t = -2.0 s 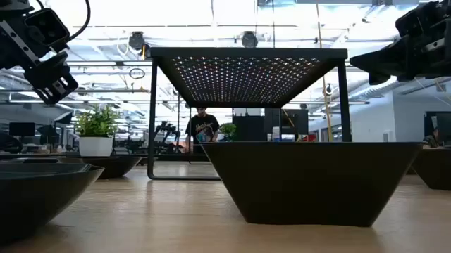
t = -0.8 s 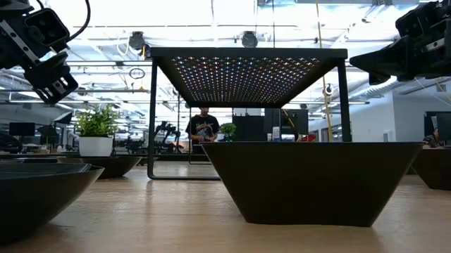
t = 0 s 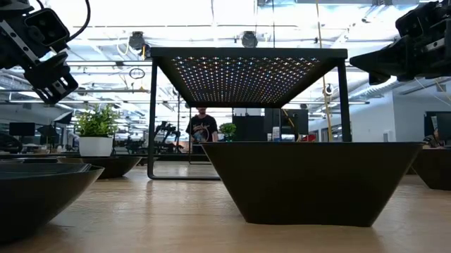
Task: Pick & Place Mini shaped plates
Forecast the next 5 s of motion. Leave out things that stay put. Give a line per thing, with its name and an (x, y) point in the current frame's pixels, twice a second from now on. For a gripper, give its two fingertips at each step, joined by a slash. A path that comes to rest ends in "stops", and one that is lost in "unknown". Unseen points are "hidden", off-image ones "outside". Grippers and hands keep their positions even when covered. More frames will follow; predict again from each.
robot's left gripper: (63, 53)/(25, 8) (63, 53)/(25, 8) (63, 53)/(26, 8) (63, 53)/(25, 8) (63, 53)/(25, 8) (64, 53)/(25, 9) (83, 43)/(39, 15) (96, 52)/(62, 35) (110, 53)/(91, 43) (112, 57)/(95, 47) (112, 58)/(95, 46)
robot's right gripper: (348, 77)/(348, 77) (348, 77)/(348, 77) (348, 77)/(348, 77) (348, 77)/(348, 77) (348, 77)/(348, 77) (348, 77)/(348, 77) (348, 77)/(348, 77) (348, 77)/(348, 77) (348, 78)/(348, 78) (348, 78)/(348, 78) (348, 68)/(347, 68)

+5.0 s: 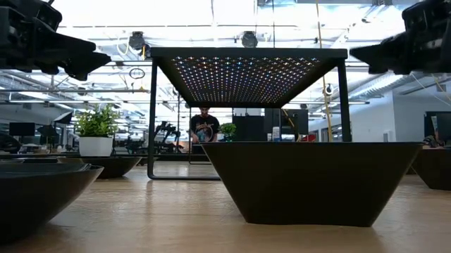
small black mini plate: hidden hidden hidden hidden hidden hidden hidden hidden (343, 149) (313, 122) (283, 82)
robot's right gripper: (348, 68)/(347, 68) (349, 45)/(349, 45) (341, 29)/(338, 35) (346, 99)/(356, 107) (385, 131)/(400, 132) (393, 154)/(409, 154) (399, 156)/(410, 157) (400, 156)/(400, 156) (357, 145)/(357, 145) (320, 114)/(320, 114) (297, 77)/(297, 77)

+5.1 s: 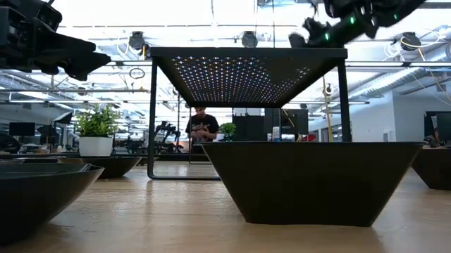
small black mini plate: (278, 73) (261, 73) (262, 81) (263, 85) (262, 89) stops
black angular mini plate: (450, 168) (450, 168) (450, 168) (450, 168) (450, 168) (450, 168) (450, 168) (450, 168) (448, 168) (439, 168) (430, 168)
robot's right gripper: (290, 65)/(290, 65) (266, 70)/(266, 70) (270, 79)/(270, 79) (272, 81)/(273, 82) (271, 70)/(275, 73) (371, 61)/(375, 68) (450, 98)/(444, 107) outside outside outside outside

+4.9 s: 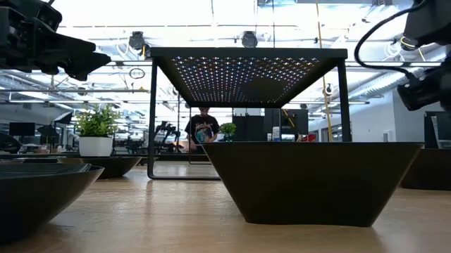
small black mini plate: hidden (386, 135) (335, 56) (289, 16) (256, 30) (257, 58) (258, 62) (259, 67) (260, 72) (260, 78) (261, 83)
robot's right gripper: outside (399, 131)/(399, 131) (341, 67)/(341, 67) (306, 20)/(306, 20) (266, 33)/(266, 33) (268, 62)/(268, 62) (273, 65)/(273, 65) (275, 72)/(275, 72) stops

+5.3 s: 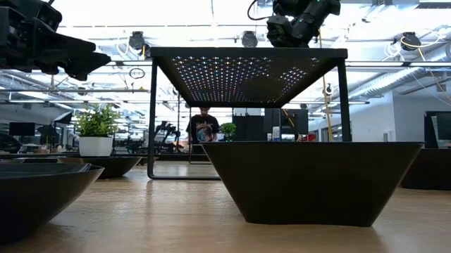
black angular mini plate: (430, 168) (430, 168) (430, 168) (430, 168) (430, 168) (430, 168) (430, 168) (428, 167) (429, 166) (426, 127) (404, 68)
robot's right gripper: (272, 70)/(274, 73) (275, 57)/(277, 62) (305, 38)/(306, 45) (353, 40)/(350, 48) (378, 96)/(373, 100) (393, 123)/(387, 128) (404, 151)/(397, 154) (414, 163)/(407, 165) (411, 164)/(411, 164) (404, 126)/(404, 126) (425, 91)/(425, 91)

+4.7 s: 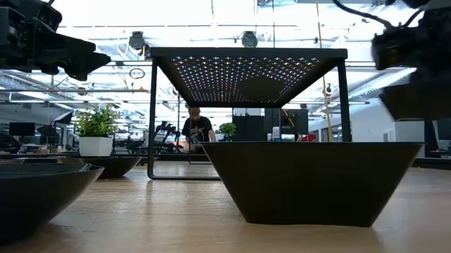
black angular mini plate: (424, 100) (390, 47) (306, 20) (265, 22) (260, 54) (262, 66) (262, 67) (262, 70) (261, 74) (261, 81) (260, 85)
robot's right gripper: (422, 108)/(422, 108) (392, 66)/(392, 66) (309, 29)/(309, 29) (279, 35)/(279, 35) (270, 60)/(270, 60) (277, 70)/(277, 70) (278, 70)/(278, 70) (278, 71)/(278, 71) (276, 74)/(276, 74) stops

